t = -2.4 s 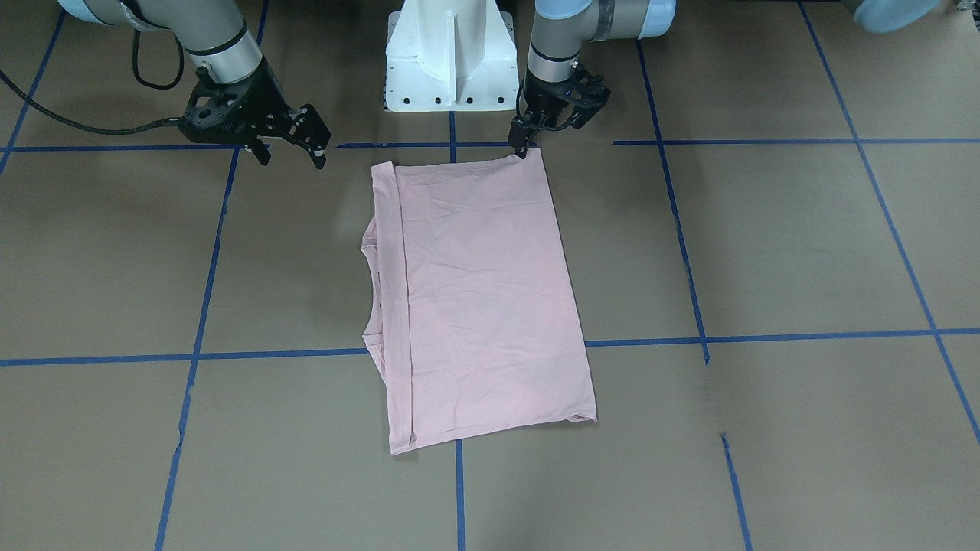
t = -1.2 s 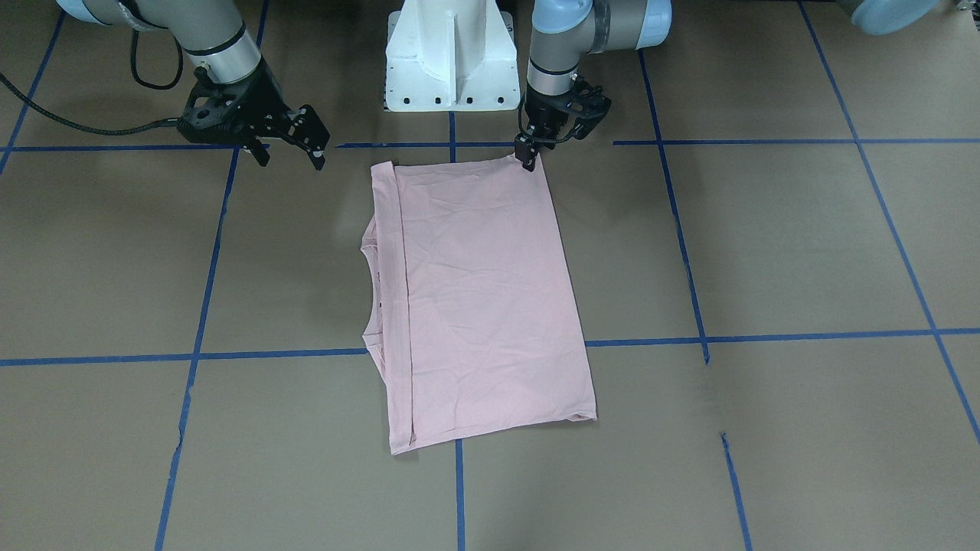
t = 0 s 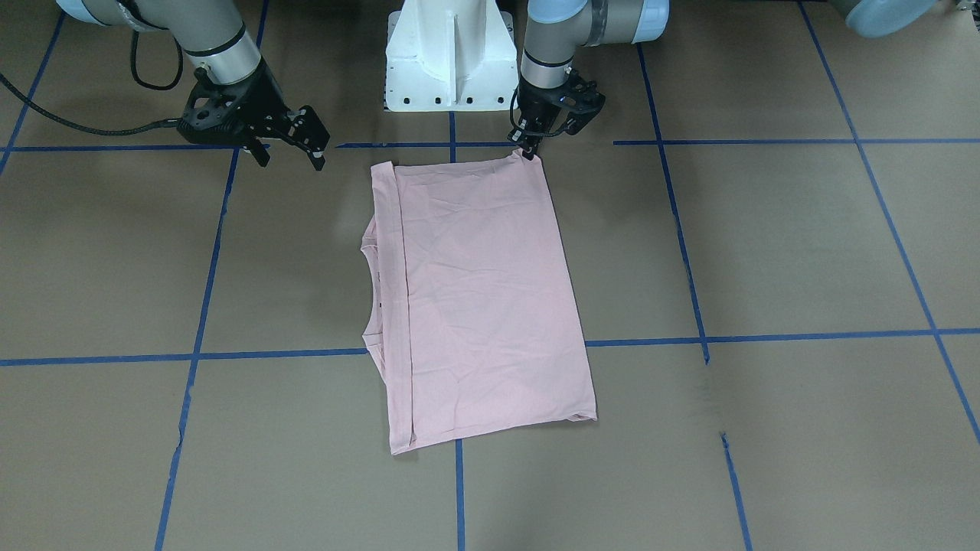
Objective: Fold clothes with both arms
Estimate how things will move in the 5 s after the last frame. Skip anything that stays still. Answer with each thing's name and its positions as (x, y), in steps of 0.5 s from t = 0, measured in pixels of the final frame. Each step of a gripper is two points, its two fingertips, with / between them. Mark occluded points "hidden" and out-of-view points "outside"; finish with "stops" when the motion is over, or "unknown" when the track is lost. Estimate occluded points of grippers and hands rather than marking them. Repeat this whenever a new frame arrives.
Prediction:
pink shirt: (473, 300) (473, 300) (473, 300) (473, 300) (473, 300) (473, 300) (472, 299) (470, 297) (467, 279) (462, 239) (463, 242)
robot's left gripper: (529, 159)/(528, 160) (527, 155)/(526, 156) (528, 158)/(527, 158) (529, 159)/(529, 159) (530, 159)/(529, 160) (530, 159)/(529, 159) (530, 159)/(529, 159) (530, 160)/(529, 161) (526, 150)/(525, 150) (524, 95)/(523, 96) (523, 75)/(522, 76)
robot's right gripper: (321, 168)/(270, 165) (354, 187)/(306, 179) (392, 202)/(348, 187) (412, 205)/(370, 186) (413, 198)/(373, 177) (414, 194)/(375, 175) (404, 191)/(389, 183) (399, 188)/(397, 187) (403, 181)/(400, 179) (408, 130)/(405, 129) (404, 127)/(401, 127)

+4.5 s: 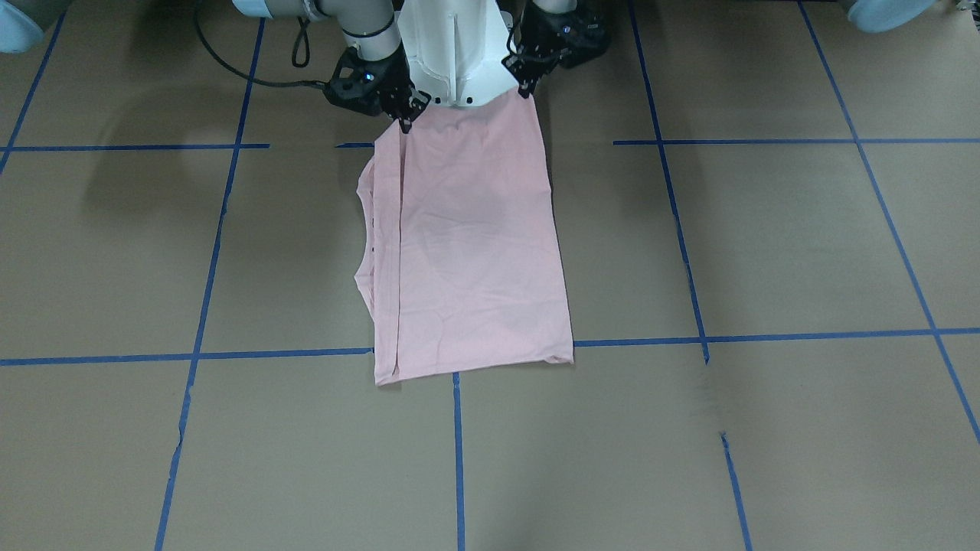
pink shirt: (462, 239) (463, 242) (464, 247) (461, 267) (459, 288) stops
robot's left gripper: (524, 97)/(523, 98) (523, 75)/(522, 75) (534, 142)/(533, 143) (538, 191)/(537, 192) (577, 295)/(559, 306) (606, 314)/(567, 337) (602, 295)/(562, 316) (594, 275)/(557, 297) (702, 290)/(655, 308) (952, 293)/(882, 297) outside
robot's right gripper: (408, 131)/(405, 130) (404, 126)/(401, 126) (403, 182)/(400, 181) (406, 230)/(403, 229) (413, 343)/(406, 340) (412, 406)/(367, 384) (392, 424)/(335, 402) (292, 443)/(229, 422) (70, 401)/outside outside outside

